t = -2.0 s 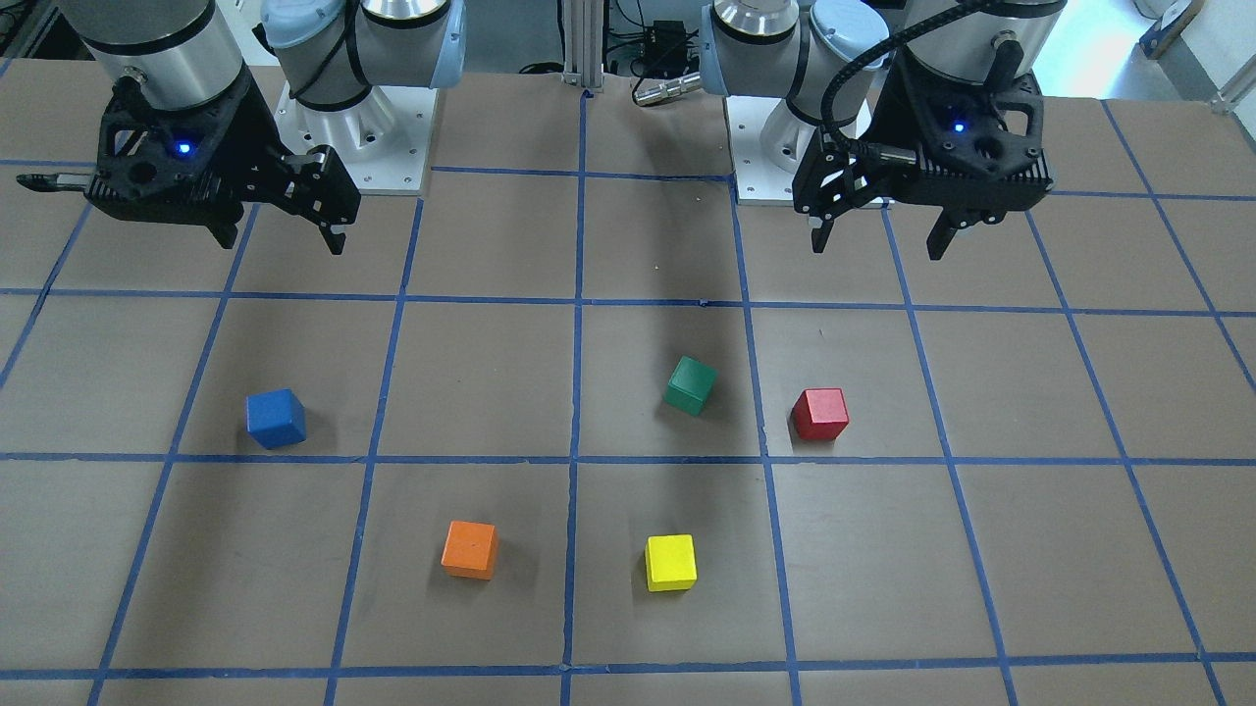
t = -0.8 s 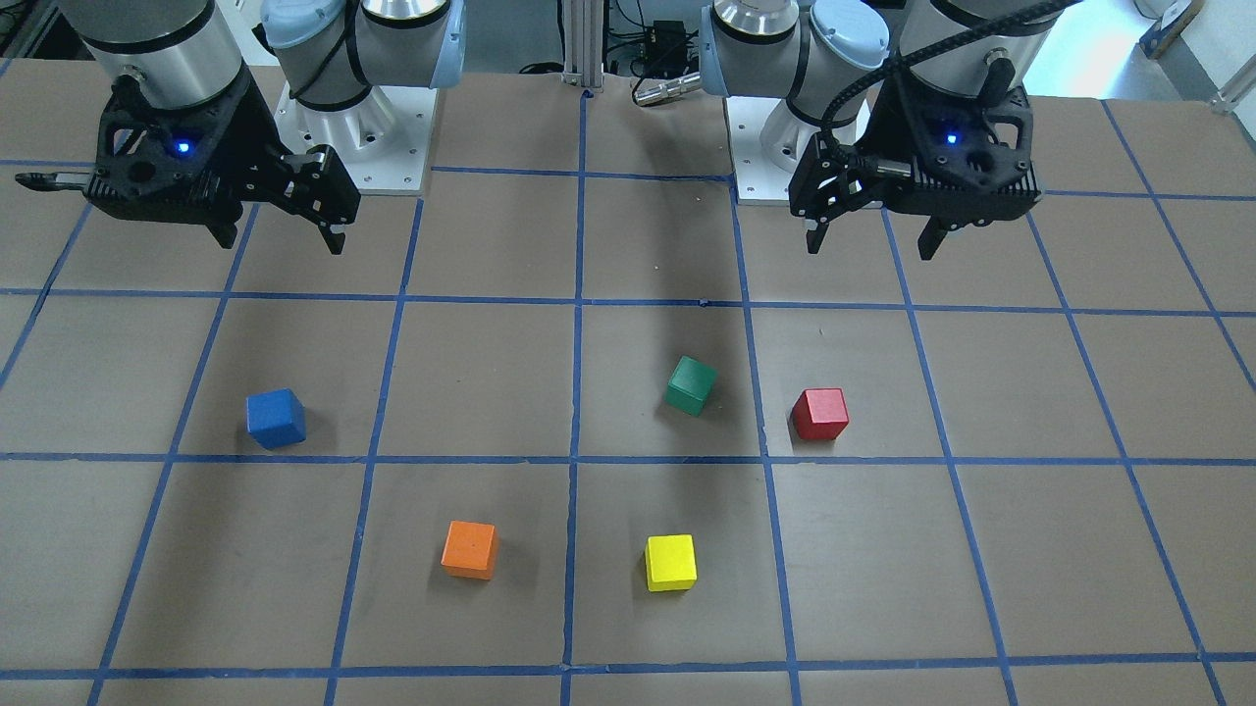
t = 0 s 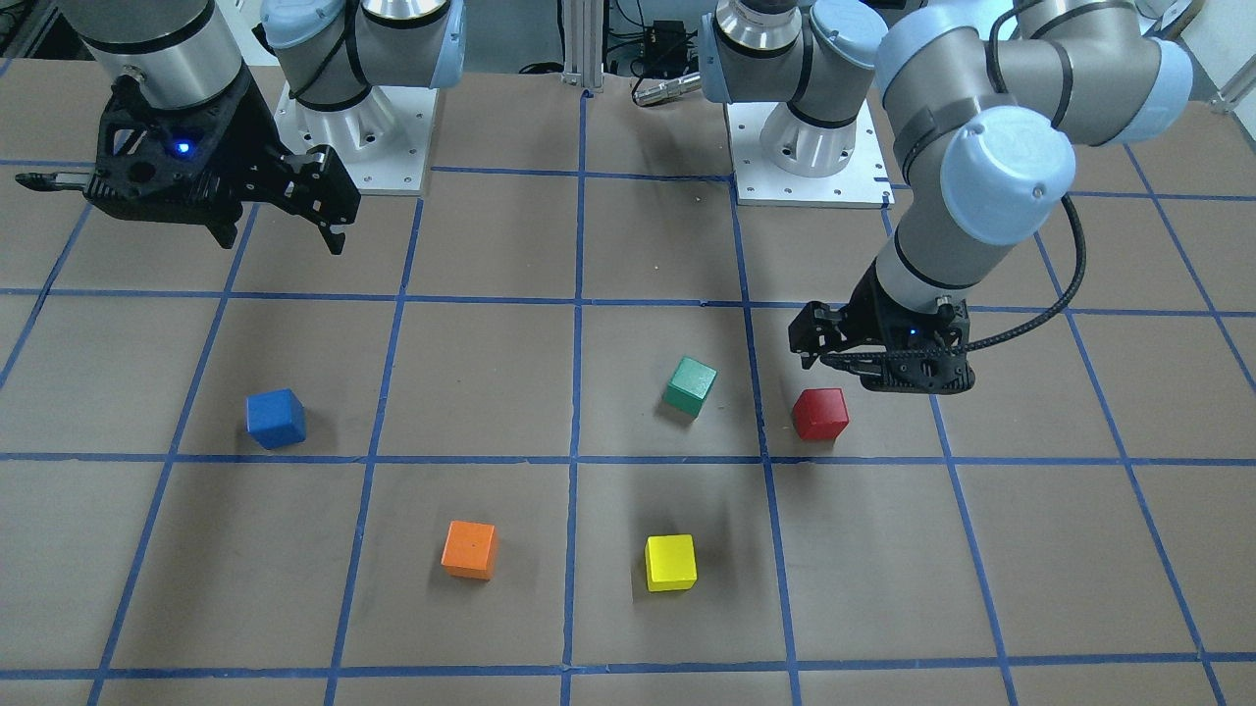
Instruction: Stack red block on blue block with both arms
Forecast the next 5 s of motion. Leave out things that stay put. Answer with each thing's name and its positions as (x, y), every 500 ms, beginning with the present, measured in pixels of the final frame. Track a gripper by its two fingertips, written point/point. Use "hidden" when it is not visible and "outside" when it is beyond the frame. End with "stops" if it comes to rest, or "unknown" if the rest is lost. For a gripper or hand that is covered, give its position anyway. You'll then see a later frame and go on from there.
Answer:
red block: (820, 414) (820, 414) (820, 414) (763, 423) (686, 436) (608, 448) (579, 453) stops
robot's left gripper: (887, 373)/(813, 373) (867, 394)/(800, 394) (848, 409)/(790, 409) (841, 427)/(802, 427) (740, 438)/(697, 437) (619, 441)/(577, 440) (601, 455)/(556, 453) (655, 444)/(581, 439) (824, 376)/(738, 373) (912, 251)/(815, 254) (914, 272)/(816, 275)
robot's right gripper: (336, 249)/(236, 243) (335, 249)/(236, 243) (335, 249)/(235, 244) (335, 249)/(235, 244) (335, 250)/(235, 245) (335, 251)/(235, 246) (334, 250)/(234, 245) (334, 247)/(235, 242) (346, 260)/(249, 256) (375, 316)/(283, 313) (487, 390)/(402, 387)

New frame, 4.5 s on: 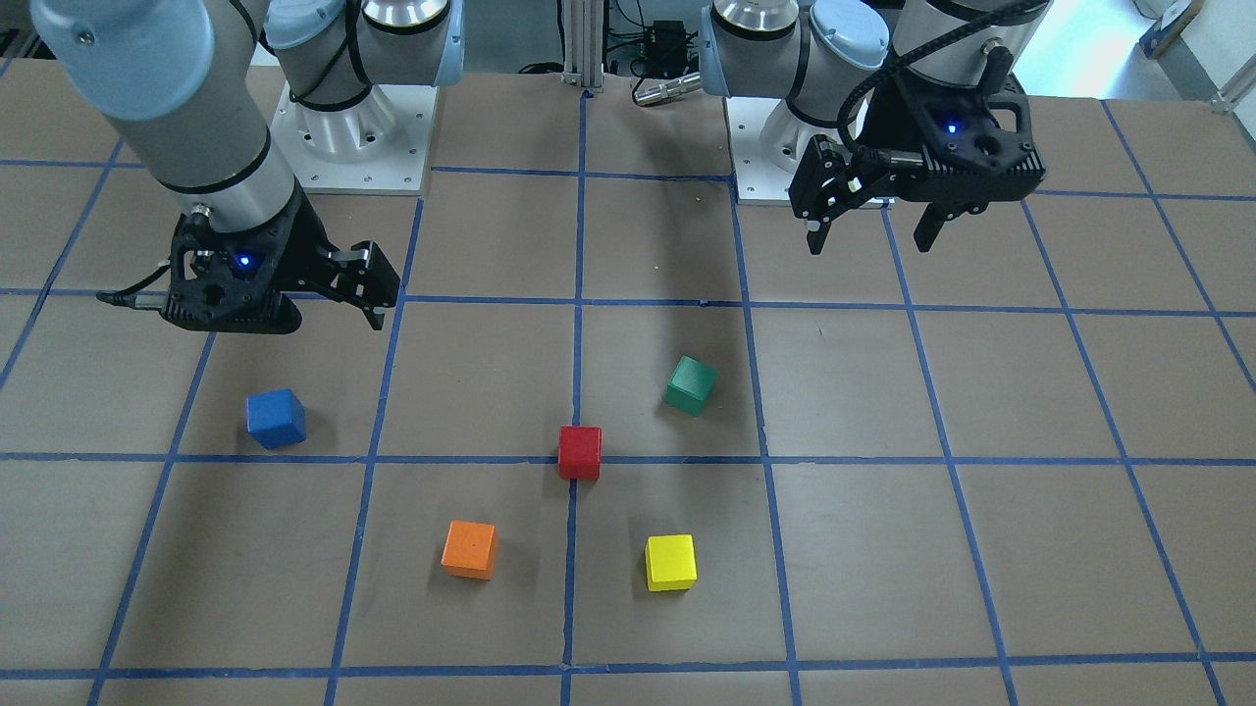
red block: (579, 453) (579, 453) (579, 453) (579, 453) (579, 453) (579, 453) (554, 445) (479, 421) (351, 405) (250, 393) (251, 394)
robot's left gripper: (913, 250)/(816, 253) (913, 273)/(815, 277) (916, 276)/(813, 278) (923, 279)/(819, 280) (932, 283)/(829, 286) (920, 278)/(818, 280) (911, 270)/(812, 272) (907, 270)/(808, 272) stops
robot's right gripper: (379, 321)/(287, 318) (494, 392)/(409, 389) (570, 421)/(493, 419) (599, 439)/(526, 440) (610, 447)/(539, 449) (611, 447)/(547, 449) (594, 442)/(552, 443) (496, 411)/(447, 409) (354, 382)/(302, 385) (271, 383)/(222, 392) (272, 385)/(226, 394)

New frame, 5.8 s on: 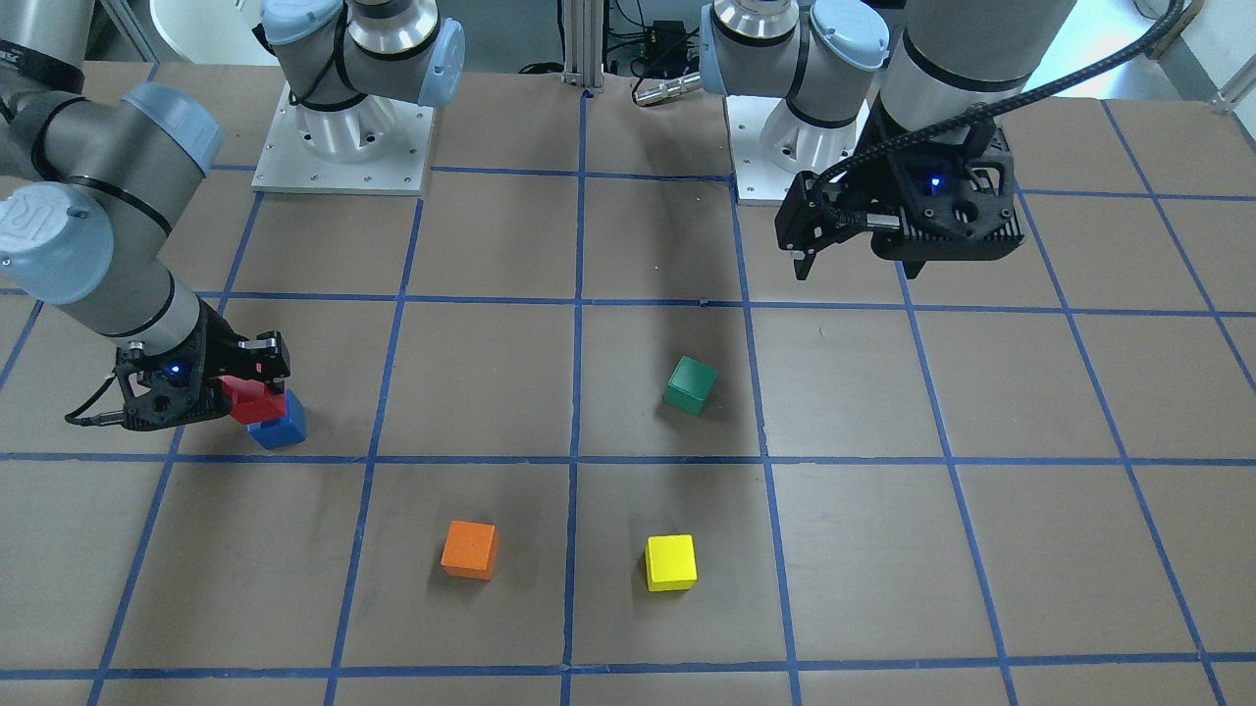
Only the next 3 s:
robot's right gripper: (278, 389)/(232, 398) (282, 396)/(236, 405) (286, 396)/(232, 406) (278, 388)/(196, 402) (251, 342)/(158, 353) (294, 277)/(195, 282) (348, 266)/(252, 263)

